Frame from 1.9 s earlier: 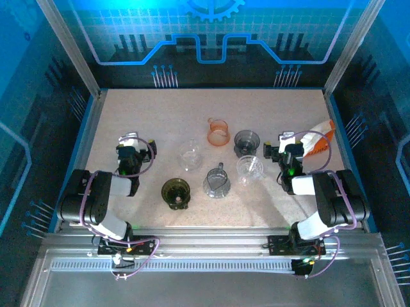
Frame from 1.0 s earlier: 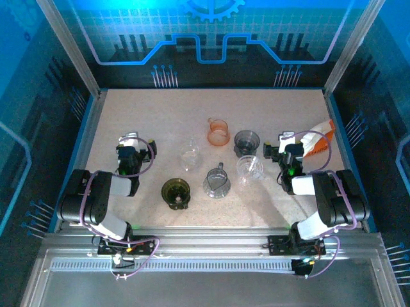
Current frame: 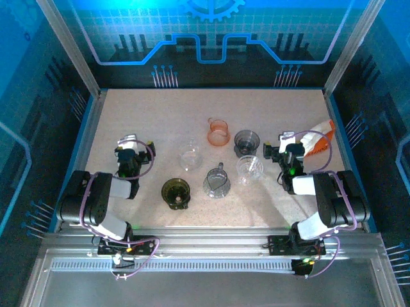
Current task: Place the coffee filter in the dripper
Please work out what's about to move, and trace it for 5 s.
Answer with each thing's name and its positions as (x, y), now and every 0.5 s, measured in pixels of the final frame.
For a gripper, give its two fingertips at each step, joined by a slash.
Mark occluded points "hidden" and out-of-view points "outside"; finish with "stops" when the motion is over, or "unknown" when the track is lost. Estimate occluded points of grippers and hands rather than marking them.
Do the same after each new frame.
smoky transparent coffee dripper: (247, 143) (247, 143) (247, 143) (247, 143) (247, 143) (246, 138) (246, 129) (221, 161) (217, 170) stops
robot's left gripper: (126, 147)/(147, 143) (112, 135)/(134, 128) (108, 142)/(116, 124) (155, 139)/(166, 129) (160, 160)/(172, 149) (161, 162)/(174, 151) (158, 158)/(172, 148) (155, 159)/(169, 149) (155, 162)/(170, 153) stops
robot's right gripper: (269, 143)/(291, 142) (274, 126)/(298, 128) (278, 128)/(297, 138) (254, 134)/(274, 139) (253, 141)/(263, 143) (256, 140)/(256, 140) (257, 125)/(258, 125) (232, 153)/(232, 153) (227, 164)/(227, 164) stops

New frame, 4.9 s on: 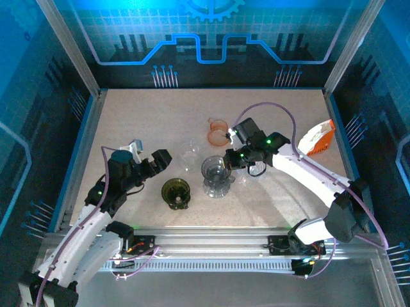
robot's right gripper: (226, 164)/(226, 164) (225, 167)/(229, 166) (225, 167)/(230, 166) (224, 168)/(228, 167) (221, 168)/(231, 167) (226, 160)/(238, 158) (239, 164)/(247, 163) (235, 169)/(243, 167) (234, 169)/(243, 167) (253, 156)/(266, 156) (304, 142)/(314, 150)

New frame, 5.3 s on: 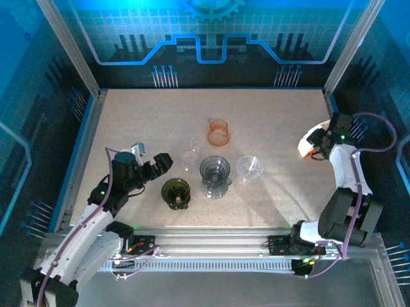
orange pack of coffee filters: (317, 139) (317, 139) (315, 138) (313, 138) (290, 123) (269, 123) (264, 124) stops
white paper coffee filter: (311, 139) (311, 139) (310, 139) (308, 140) (288, 128) (268, 129) (264, 130) stops
robot's right gripper: (313, 140)/(323, 148) (325, 136)/(333, 145) (325, 133)/(331, 140) (327, 136)/(327, 136) (307, 116)/(307, 116) (275, 114)/(275, 114) (267, 114)/(273, 113) (269, 109)/(277, 109) (259, 122)/(265, 122) (261, 126)/(265, 126) (263, 126)/(263, 126)

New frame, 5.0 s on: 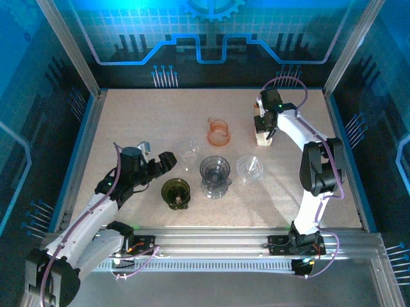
white paper coffee filter: (263, 130) (263, 128) (262, 125) (259, 122) (256, 120) (243, 132) (228, 149) (217, 160) (210, 163) (211, 164) (213, 164)
robot's left gripper: (160, 168)/(175, 159) (160, 168)/(175, 159) (160, 169)/(175, 159) (161, 169)/(175, 159) (161, 166)/(176, 156) (159, 161)/(174, 152) (159, 160)/(174, 152) (162, 159)/(176, 152) (163, 152)/(177, 146) (180, 157)/(191, 153) (191, 163)/(200, 161)
robot's right gripper: (263, 126)/(263, 126) (264, 122)/(264, 122) (266, 119)/(266, 119) (269, 115)/(269, 115) (269, 114)/(269, 114) (245, 140)/(245, 140) (233, 161)/(233, 161) (229, 150)/(229, 150) (224, 164)/(224, 164) (227, 163)/(227, 163) (229, 165)/(229, 165)

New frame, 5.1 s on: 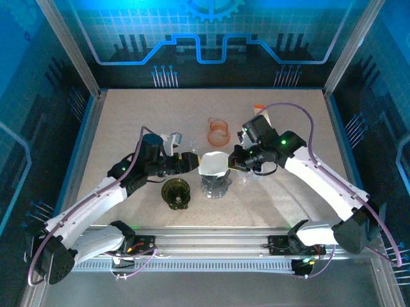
robot's right gripper: (229, 166)/(230, 166) (228, 163)/(238, 164) (225, 160)/(237, 157) (226, 162)/(235, 159) (226, 165)/(235, 161) (219, 157)/(233, 151) (224, 160)/(235, 154) (228, 166)/(234, 163) (219, 157)/(232, 149) (215, 164)/(228, 154) (215, 169)/(226, 159)

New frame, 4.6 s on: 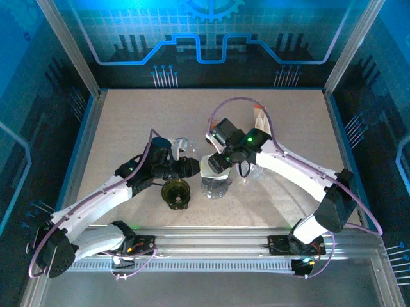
robot's left gripper: (197, 168)/(201, 167) (197, 168)/(201, 167) (196, 168)/(203, 167) (199, 171)/(204, 170) (200, 173)/(205, 173) (200, 174)/(205, 173) (197, 172)/(205, 171) (195, 169)/(203, 168) (192, 167)/(200, 166) (190, 163)/(202, 161) (188, 159)/(200, 158)
robot's right gripper: (215, 165)/(228, 155) (215, 169)/(226, 160) (215, 172)/(226, 163) (214, 172)/(226, 162) (217, 164)/(231, 155) (225, 171)/(238, 163) (224, 170)/(237, 163) (224, 170)/(237, 163) (223, 170)/(236, 163) (222, 168)/(236, 159) (227, 163)/(242, 154)

